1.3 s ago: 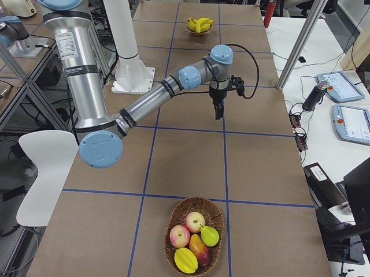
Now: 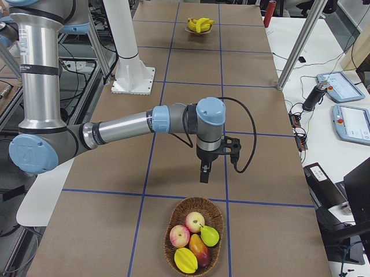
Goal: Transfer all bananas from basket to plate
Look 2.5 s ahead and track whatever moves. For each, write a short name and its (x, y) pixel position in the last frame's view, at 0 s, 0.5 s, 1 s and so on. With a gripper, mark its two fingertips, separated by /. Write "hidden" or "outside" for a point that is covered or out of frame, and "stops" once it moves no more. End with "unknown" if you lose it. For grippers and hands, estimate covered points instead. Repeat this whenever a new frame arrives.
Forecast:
robot's right gripper: (205, 165)/(202, 185) (193, 175)/(189, 196) (192, 179)/(189, 199) stops

